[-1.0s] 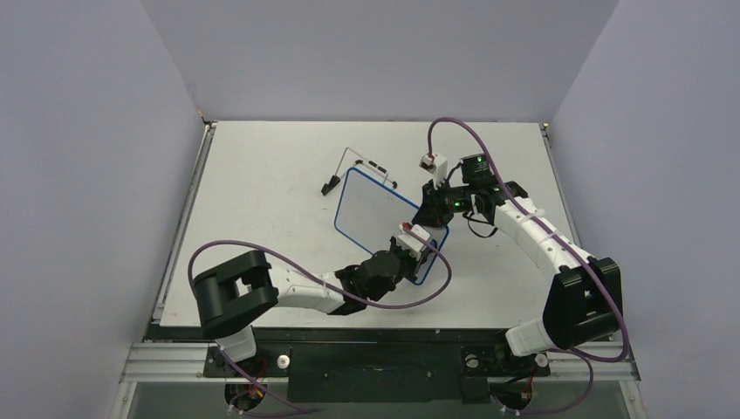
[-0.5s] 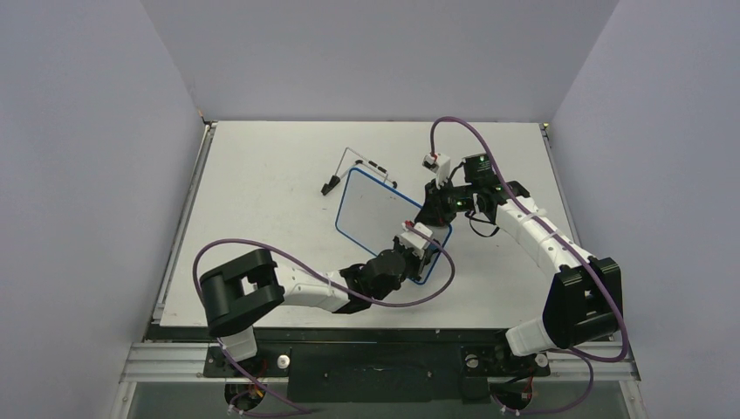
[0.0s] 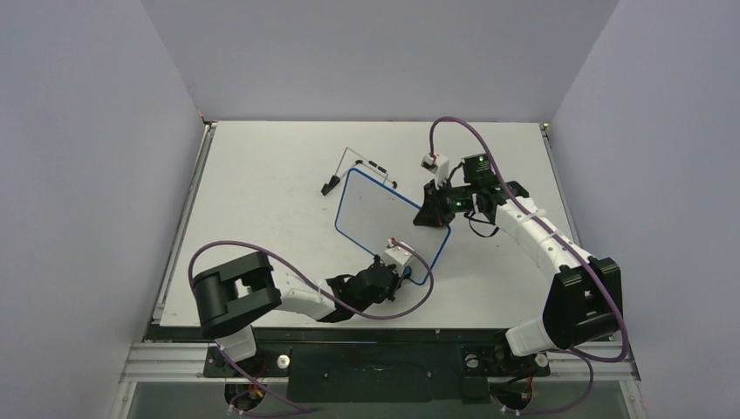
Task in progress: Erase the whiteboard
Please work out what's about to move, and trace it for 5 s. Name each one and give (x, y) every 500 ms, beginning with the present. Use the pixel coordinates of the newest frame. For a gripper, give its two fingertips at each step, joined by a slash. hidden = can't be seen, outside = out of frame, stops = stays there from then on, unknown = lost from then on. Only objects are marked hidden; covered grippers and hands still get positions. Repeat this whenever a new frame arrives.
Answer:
blue-framed whiteboard: (390, 227) (395, 226) (403, 192) (381, 171) (364, 154) (364, 159) (365, 164) stops
blue bone-shaped eraser: (405, 271) (339, 231) (321, 260) (324, 270) stops
robot's left gripper: (400, 271)/(403, 273) (338, 231)/(341, 232) (311, 259)/(316, 259) (307, 262)/(322, 262) (299, 254)/(317, 253) (295, 257)/(313, 255) (294, 256)/(312, 254) (293, 256)/(311, 255) (292, 257)/(310, 255) (290, 248)/(313, 248) (261, 220)/(293, 216)
robot's right gripper: (414, 221)/(415, 220) (419, 219)/(420, 218) (432, 185)/(433, 183) (399, 161)/(400, 160) (383, 147)/(384, 146) (383, 151)/(384, 150) (384, 155)/(385, 154) (387, 160)/(388, 159) (386, 164)/(395, 159) (396, 159)/(412, 150) (453, 160)/(475, 145)

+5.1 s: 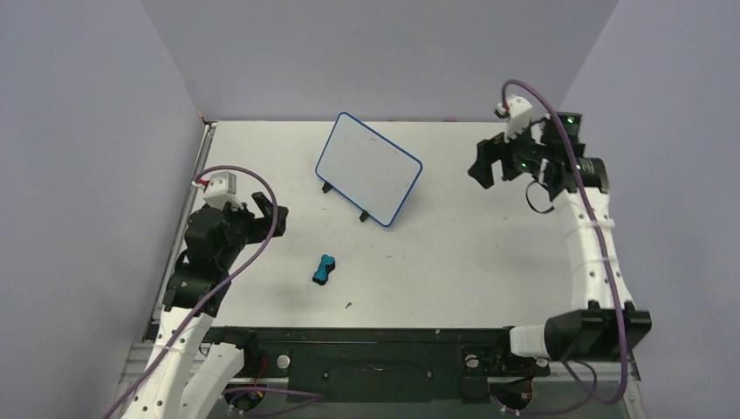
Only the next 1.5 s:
robot's left gripper: (254, 214)/(286, 209) (239, 200)/(274, 196) (239, 214)/(274, 209) (236, 216)/(271, 212)
robot's right gripper: (470, 170)/(497, 153) (519, 220)/(554, 218) (539, 221)/(580, 228) (548, 213)/(585, 229)

